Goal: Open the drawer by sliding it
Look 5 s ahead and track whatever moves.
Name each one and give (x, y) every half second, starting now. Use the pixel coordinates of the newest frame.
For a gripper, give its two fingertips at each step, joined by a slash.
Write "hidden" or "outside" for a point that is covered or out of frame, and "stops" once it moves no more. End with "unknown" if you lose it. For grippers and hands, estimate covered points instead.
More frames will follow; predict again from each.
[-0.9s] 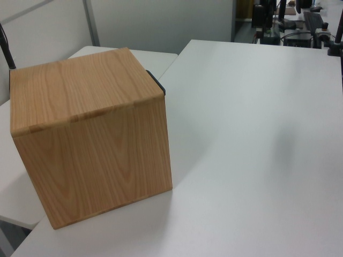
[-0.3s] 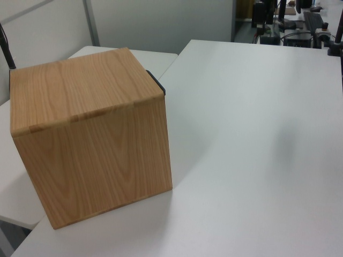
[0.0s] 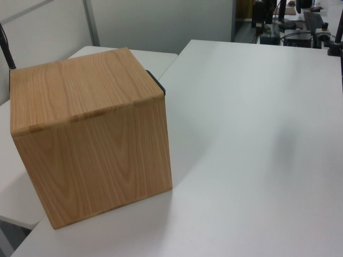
wooden drawer with black handle: (111, 102) (111, 102) (111, 102) (111, 102) (111, 102) (111, 102) (111, 102) (126, 99) (157, 94) (173, 91) (174, 91)
gripper: (268, 25)/(259, 34) (251, 29)/(239, 33) (214, 56)/(193, 54) (187, 75)/(166, 68) (169, 84)/(154, 77) (155, 86)/(148, 82) (154, 87)/(150, 85) (165, 84)/(162, 82) (199, 76)/(195, 76) (217, 68)/(206, 66) (242, 41)/(219, 39)

